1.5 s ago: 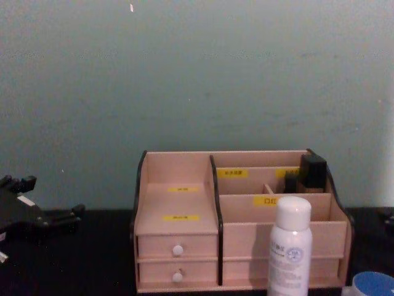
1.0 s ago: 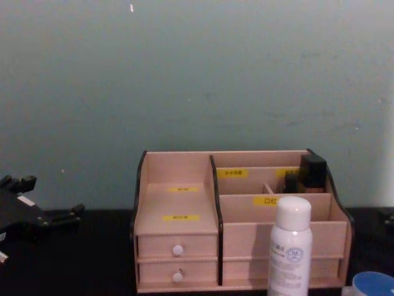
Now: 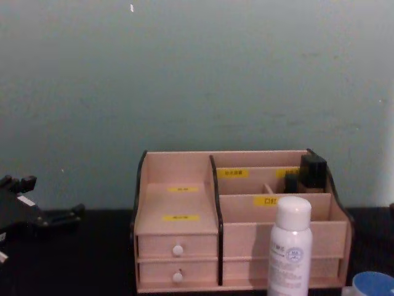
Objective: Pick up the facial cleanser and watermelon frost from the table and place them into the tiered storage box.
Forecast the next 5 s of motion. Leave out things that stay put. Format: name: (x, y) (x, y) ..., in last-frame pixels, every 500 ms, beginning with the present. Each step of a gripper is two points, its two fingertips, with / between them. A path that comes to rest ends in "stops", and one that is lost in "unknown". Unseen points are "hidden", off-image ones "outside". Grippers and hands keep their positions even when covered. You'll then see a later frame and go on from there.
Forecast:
robot's right gripper: outside outside (376, 231)/outside (328, 247)/(365, 213) (296, 270)/(332, 236) (287, 269)/(322, 237) (273, 262)/(307, 231) (264, 266)/(299, 235) stops

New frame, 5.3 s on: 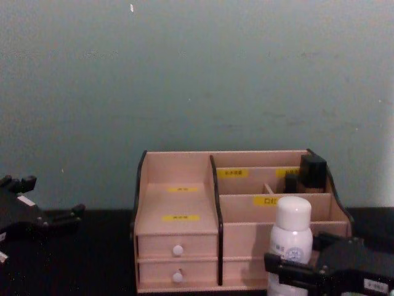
white spray bottle: (290, 262) (292, 257) (293, 253) (297, 197) (295, 146) (281, 139) (267, 133) (256, 140) (250, 147) (251, 157) (251, 166)
robot's right gripper: (270, 261)/(297, 239) (273, 258)/(294, 241) (274, 250)/(295, 233) (279, 191)/(299, 178) (276, 141)/(298, 132) (261, 132)/(283, 123) (250, 129)/(271, 121) (239, 136)/(259, 128) (233, 146)/(254, 138) (236, 160)/(256, 151) (237, 165)/(257, 156)

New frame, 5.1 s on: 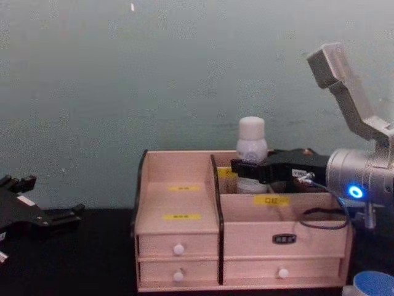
robot's right gripper: (237, 165)/(257, 156) (234, 167)/(261, 155) (230, 168)/(265, 154) (246, 139)/(283, 125) (300, 123)/(338, 111) (367, 176)/outside outside (392, 284)/outside outside outside outside

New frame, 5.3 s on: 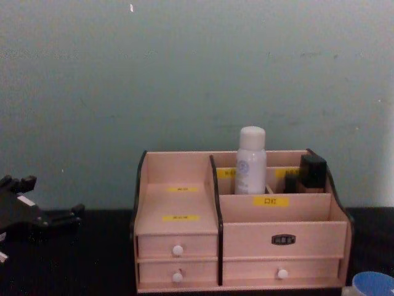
clear jar with blue lid: (369, 295) (369, 295) (369, 295) (369, 295) (370, 295) (368, 292) (363, 283) (349, 269) (304, 238) (264, 216) (227, 201)
robot's right gripper: outside outside outside outside outside/(391, 280) outside/(391, 280) (365, 288)/(388, 269) (343, 262)/(364, 243) (293, 229)/(314, 209) (250, 210)/(271, 191) (214, 194)/(237, 177)

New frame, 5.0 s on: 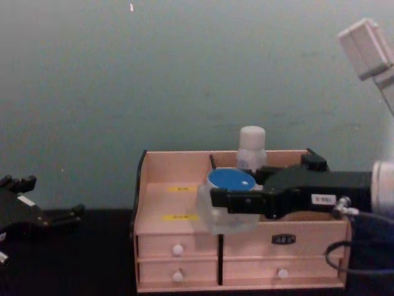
clear jar with blue lid: (229, 202) (208, 191) (191, 184) (187, 187) (186, 192) (185, 195) stops
robot's right gripper: (216, 196)/(239, 178) (193, 185)/(216, 168) (177, 178)/(200, 162) (175, 181)/(197, 167) (171, 185)/(194, 171) (168, 189)/(191, 176) (168, 189)/(191, 176) (165, 192)/(197, 175) (164, 190)/(196, 171) (175, 150)/(208, 133) (278, 156)/(310, 136)

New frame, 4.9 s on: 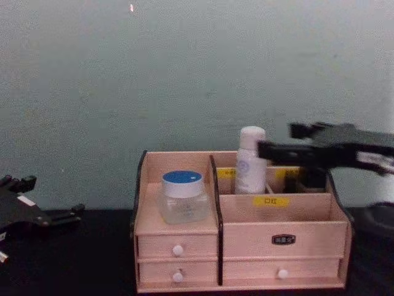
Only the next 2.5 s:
robot's right gripper: (261, 149)/(294, 130) (372, 159)/outside outside outside stops

